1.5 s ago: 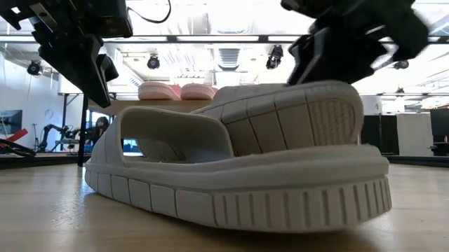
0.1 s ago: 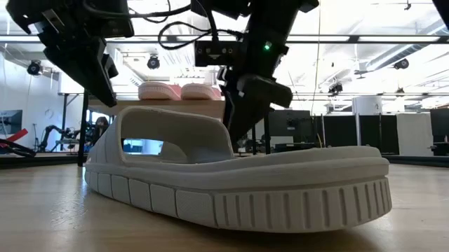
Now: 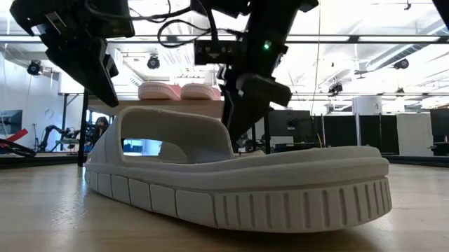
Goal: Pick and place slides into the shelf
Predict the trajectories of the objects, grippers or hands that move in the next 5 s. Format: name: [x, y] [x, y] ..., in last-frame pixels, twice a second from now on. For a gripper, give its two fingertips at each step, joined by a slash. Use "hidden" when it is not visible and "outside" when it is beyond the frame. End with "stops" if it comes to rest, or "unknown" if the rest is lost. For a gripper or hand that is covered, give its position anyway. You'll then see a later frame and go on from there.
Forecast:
beige slide sandal: [189, 150] [185, 151] [180, 151] [162, 150] [150, 151] [149, 151] [137, 151] [118, 151] [117, 151] [109, 152] [104, 152]
robot's left gripper: [115, 101]/[115, 100] [120, 111]/[120, 110] [122, 139]/[122, 139] [100, 163]/[100, 163] [90, 135]/[90, 134] [98, 136]/[98, 136] [96, 145]/[97, 145] [93, 143]/[93, 143] [89, 142]/[89, 142] [75, 141]/[75, 140] [76, 125]/[76, 124]
robot's right gripper: [228, 141]/[224, 132] [217, 45]/[227, 53] [239, 39]/[252, 50] [248, 46]/[261, 55] [289, 91]/[298, 96] [267, 148]/[267, 148] [217, 171]/[217, 171] [167, 122]/[167, 122] [191, 158]/[191, 158] [157, 146]/[157, 146] [169, 121]/[169, 121]

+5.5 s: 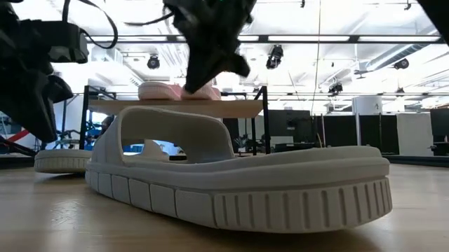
beige slide sandal: [104, 152] [104, 152] [104, 152] [125, 153] [148, 153] stops
beige slide sandal: [235, 174] [235, 174] [235, 174] [235, 174] [235, 174] [235, 174] [235, 174] [245, 175] [202, 182] [156, 186] [149, 184]
robot's left gripper: [50, 136]/[49, 135] [40, 131]/[38, 131] [32, 164]/[30, 164] [96, 168]/[95, 168] [131, 163]/[131, 163] [150, 135]/[150, 135] [84, 103]/[83, 102] [61, 140]/[60, 139] [157, 162]/[157, 161] [101, 104]/[101, 103] [69, 116]/[69, 115]
robot's right gripper: [189, 92]/[189, 92] [244, 37]/[244, 37] [271, 62]/[271, 62] [268, 60]/[268, 60] [265, 58]/[265, 58] [271, 62]/[271, 63] [288, 65]/[288, 65] [389, 107]/[389, 107] [370, 116]/[370, 116] [346, 125]/[346, 125] [276, 167]/[276, 167]

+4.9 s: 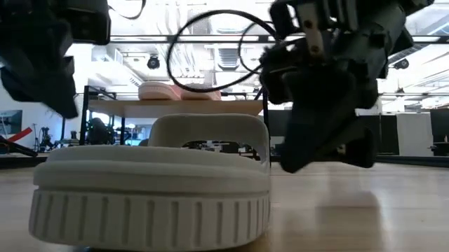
beige slide sandal: [156, 186] [102, 169] [102, 169] [107, 168] [121, 166] [149, 163] [186, 154] [199, 153] stops
robot's left gripper: [73, 108]/[73, 107] [53, 128]/[52, 127] [31, 128]/[30, 127] [32, 148]/[32, 148] [30, 147]/[29, 147] outside outside [1, 126]/outside [13, 127]/[12, 126] [79, 58]/[79, 56] outside
robot's right gripper: [288, 167]/[288, 167] [208, 153]/[208, 153] [225, 124]/[225, 124] [23, 120]/[23, 120] [46, 141]/[46, 141] [80, 187]/[80, 187] [155, 172]/[155, 172] [181, 159]/[181, 159] [160, 125]/[160, 125] outside outside

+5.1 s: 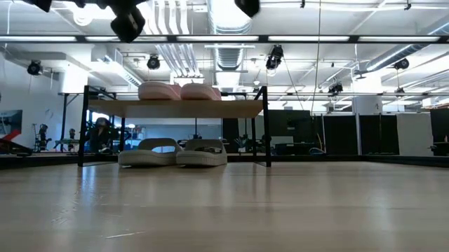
robot's left gripper: outside [175, 9]/[175, 8] [136, 15]/[135, 14] [103, 28]/[103, 27] [107, 21]/[107, 21] [100, 25]/[100, 25] [100, 56]/[100, 56] [99, 64]/[99, 64] [102, 66]/[102, 66] stops
robot's right gripper: outside [261, 28]/[261, 28] [290, 50]/[290, 50] [294, 34]/[294, 34] [315, 14]/[315, 14] outside [322, 19]/[322, 19] [339, 38]/[339, 38] outside outside [379, 11]/[379, 11]

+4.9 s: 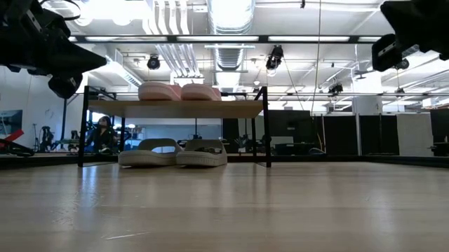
robot's right gripper: [383, 7]/[383, 7] [376, 21]/[376, 21] stops

